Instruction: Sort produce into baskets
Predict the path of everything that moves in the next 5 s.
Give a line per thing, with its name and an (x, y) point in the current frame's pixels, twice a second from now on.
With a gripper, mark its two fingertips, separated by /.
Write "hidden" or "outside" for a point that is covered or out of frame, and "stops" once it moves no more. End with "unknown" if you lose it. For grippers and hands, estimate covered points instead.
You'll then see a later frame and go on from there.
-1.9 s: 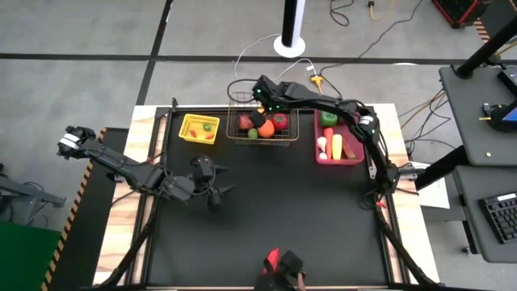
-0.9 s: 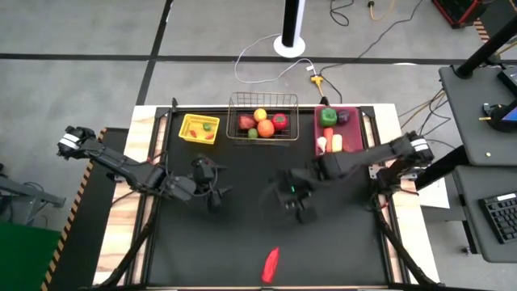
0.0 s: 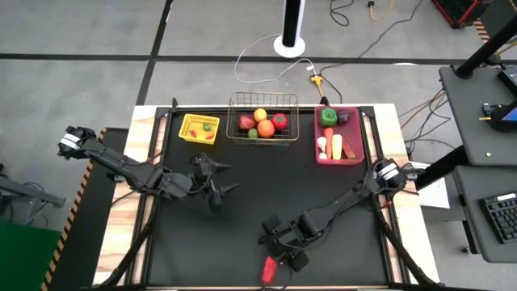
red chili pepper: (271, 265) (270, 266) (270, 266) (269, 264) (273, 241) hidden hidden hidden (348, 136) stops
left gripper: (233, 167)/(239, 184) (233, 167)/(239, 185) (234, 169)/(240, 187) (236, 172)/(242, 190) (234, 172)/(240, 191) (217, 164)/(221, 181) (206, 160)/(208, 174) (204, 160)/(206, 174) (204, 160)/(206, 174) (205, 158)/(207, 173) (208, 156)/(209, 172)
right gripper: (259, 242)/(280, 262) (259, 249)/(279, 267) (262, 255)/(277, 266) (266, 257)/(275, 264) (270, 234)/(277, 244) (306, 154)/(306, 165) (336, 125)/(335, 136) (346, 127)/(344, 139) (348, 126)/(344, 141) (343, 121)/(339, 137) (338, 118)/(334, 135)

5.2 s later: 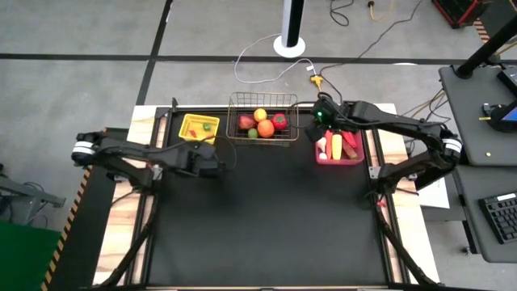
small red fruit: hidden hidden hidden hidden hidden hidden hidden hidden (252, 133) (263, 130) (267, 127)
left gripper: (210, 156)/(211, 172) (210, 155)/(211, 171) (207, 156)/(208, 170) (206, 157)/(208, 168) (206, 158)/(208, 167) (206, 158)/(208, 167) (206, 158)/(208, 167) (210, 158)/(212, 166) (236, 141)/(237, 149) (263, 126)/(262, 135) (267, 123)/(265, 131)

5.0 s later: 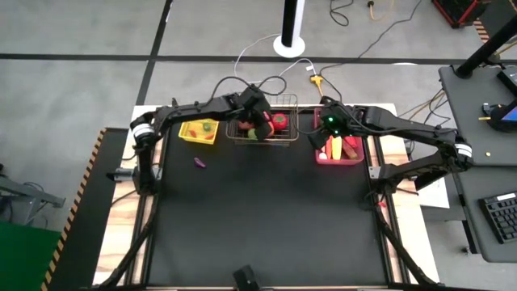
small red fruit: (267, 127) hidden hidden hidden (254, 125) stops
left gripper: (267, 123)/(265, 131) (259, 121)/(257, 129) (259, 120)/(255, 132) (256, 118)/(251, 133) (231, 133)/(229, 148) (210, 148)/(209, 163) (202, 155)/(202, 169) (202, 155)/(202, 170) stops

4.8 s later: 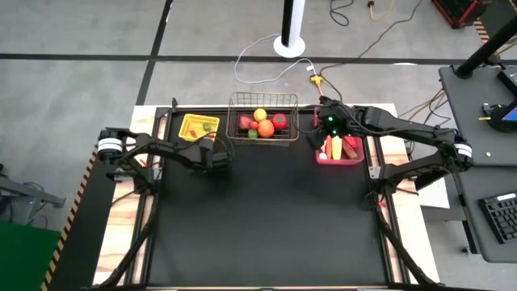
left gripper: (200, 158)/(200, 167) (200, 159)/(200, 166) (200, 158)/(200, 165) (202, 142)/(202, 148) (206, 129)/(204, 136) (209, 126)/(206, 136) (207, 129)/(204, 140) (203, 135)/(203, 145) (199, 141)/(201, 150) (197, 144)/(199, 153) (199, 148)/(201, 157)
right gripper: (340, 120)/(335, 137) (340, 120)/(335, 137) (340, 120)/(335, 137) (340, 120)/(335, 137) (340, 120)/(335, 137) (340, 119)/(335, 136) (334, 128)/(331, 144) (326, 142)/(324, 157) (317, 157)/(317, 170) (320, 160)/(322, 173) (328, 160)/(331, 174)

